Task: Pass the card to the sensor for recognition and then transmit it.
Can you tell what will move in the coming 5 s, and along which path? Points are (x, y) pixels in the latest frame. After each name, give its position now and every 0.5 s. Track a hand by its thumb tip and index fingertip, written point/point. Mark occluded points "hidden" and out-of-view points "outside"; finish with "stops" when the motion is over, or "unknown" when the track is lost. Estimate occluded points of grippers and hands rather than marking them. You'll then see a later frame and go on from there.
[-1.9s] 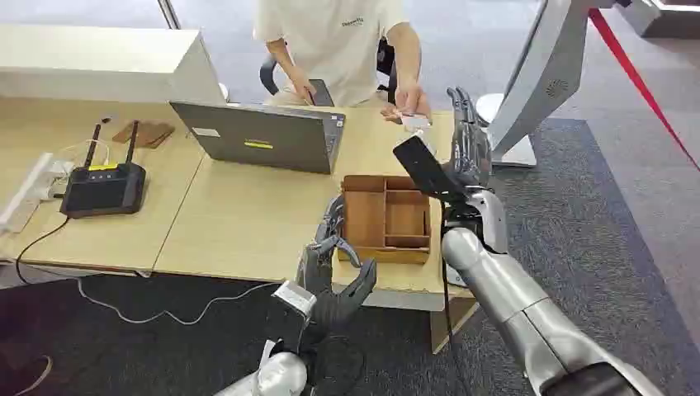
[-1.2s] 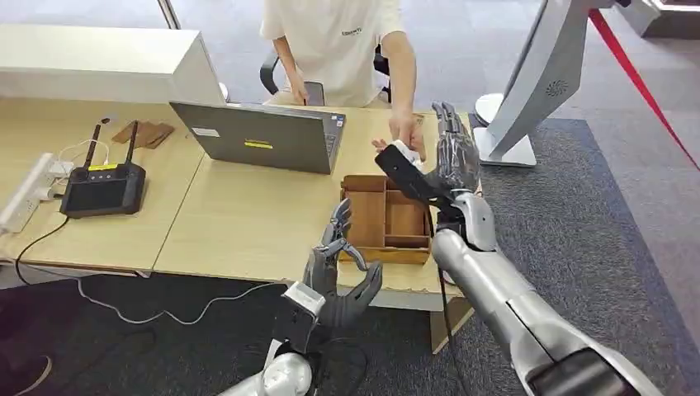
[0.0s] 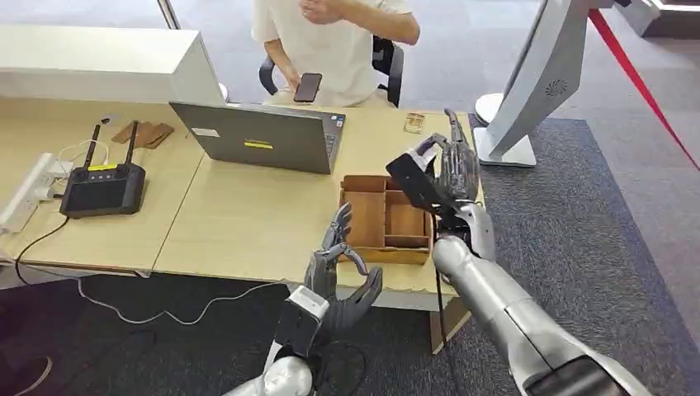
white ID card: (423, 159) (458, 174) (491, 194) (493, 210) (475, 229) (469, 240) (466, 245) (470, 236) (481, 219) (491, 202) (476, 153)
black smartphone: (308, 88) (305, 86) (305, 87) (303, 87) (299, 87) (296, 88) (293, 89) (292, 89) (292, 88) (292, 88) (307, 88)
left robot hand: (378, 269)/(365, 275) (369, 279)/(357, 284) (359, 277)/(347, 284) (355, 275)/(343, 282) (355, 274)/(343, 281) (355, 275)/(343, 281) (356, 277)/(344, 284) (356, 277)/(344, 284) (356, 277)/(344, 283) (355, 276)/(343, 282) (362, 271)/(351, 278)
right robot hand: (422, 163)/(424, 147) (458, 182)/(458, 167) (491, 202)/(491, 190) (491, 218)/(491, 205) (472, 234)/(474, 221) (466, 247)/(468, 233) (465, 254)/(467, 242) (470, 246)/(473, 234) (481, 228)/(482, 216) (491, 210)/(491, 198) (477, 161)/(477, 147)
human hand on the left: (300, 83)/(296, 95) (299, 78)/(293, 92) (298, 80)/(293, 91) (300, 80)/(291, 90) (294, 80)/(289, 90) (289, 81)/(285, 90) (286, 82)/(282, 92) (286, 83)/(281, 93) (286, 82)/(282, 92) (287, 81)/(282, 92) (297, 82)/(296, 94)
human hand on the right: (305, 3)/(301, 11) outside outside outside outside outside outside outside outside outside (431, 96)/(416, 114)

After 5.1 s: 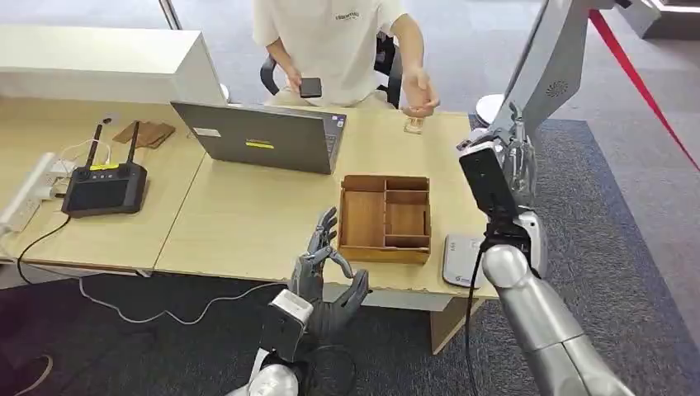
white ID card: (473, 143) (467, 132) (454, 128) (411, 124) (382, 119) (379, 119) stops
left robot hand: (363, 270)/(352, 277) (372, 266)/(360, 272) (377, 265)/(365, 271) (378, 268)/(366, 273) (372, 273)/(360, 279) (361, 276)/(349, 282) (357, 274)/(345, 280) (357, 273)/(346, 278) (359, 272)/(347, 277) stops
right robot hand: (475, 151)/(475, 137) (468, 138)/(469, 124) (452, 141)/(459, 124) (432, 150)/(465, 111) (430, 165)/(483, 119) (440, 196)/(500, 157) (436, 220)/(490, 174) (417, 238)/(448, 179) (409, 247)/(433, 186) (403, 254)/(424, 194) (397, 260)/(415, 201)
human hand on the right: (431, 96)/(416, 114) (450, 110)/(427, 137) (446, 119)/(443, 132) (406, 113)/(416, 118) (376, 107)/(383, 115) (372, 108)/(380, 116) (371, 110)/(378, 117) (366, 108)/(374, 115) stops

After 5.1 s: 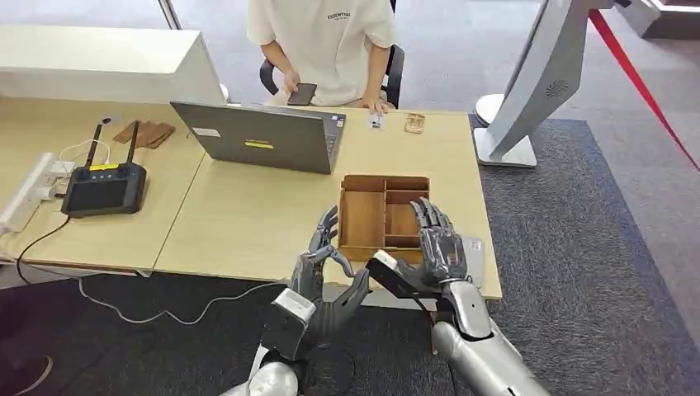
brown wooden organizer box: (385, 219) (385, 219) (385, 219) (385, 219) (385, 219) (385, 219) (385, 219) (385, 223) (386, 233) stops
right robot hand: (396, 261)/(413, 202) (402, 260)/(410, 201) (402, 263)/(407, 205) (402, 266)/(405, 209) (399, 266)/(399, 207) (400, 264)/(399, 207) (402, 259)/(402, 212) (398, 251)/(390, 245) (406, 257)/(405, 247) (414, 233)/(412, 220) (423, 209)/(420, 193)

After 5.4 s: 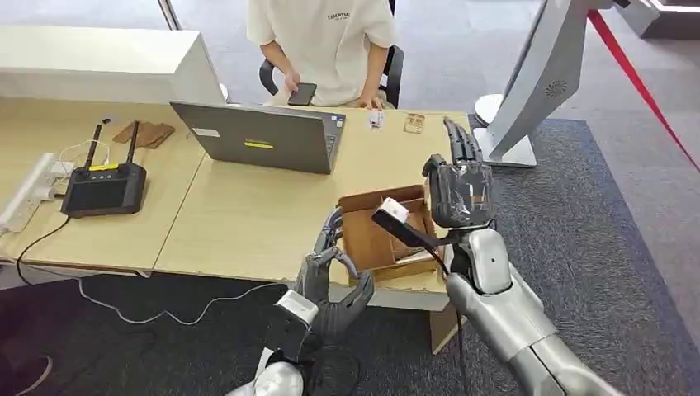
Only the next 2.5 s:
yellow card: (428, 188) (425, 146) (425, 131) (420, 119) hidden (423, 102)
left robot hand: (368, 271)/(357, 278) (385, 269)/(373, 275) (398, 273)/(386, 279) (404, 277)/(392, 282) (397, 275)/(385, 280) (375, 280)/(363, 286)
right robot hand: (430, 190)/(425, 172) (427, 146)/(423, 131) (427, 132)/(426, 115) (424, 125)/(427, 98) (418, 123)/(444, 61) (427, 178)/(486, 136)
human hand on the right: (360, 105)/(370, 109) (386, 117)/(404, 135) (405, 123)/(420, 135) (413, 120)/(422, 123) (423, 107)/(432, 115) (427, 94)/(430, 104)

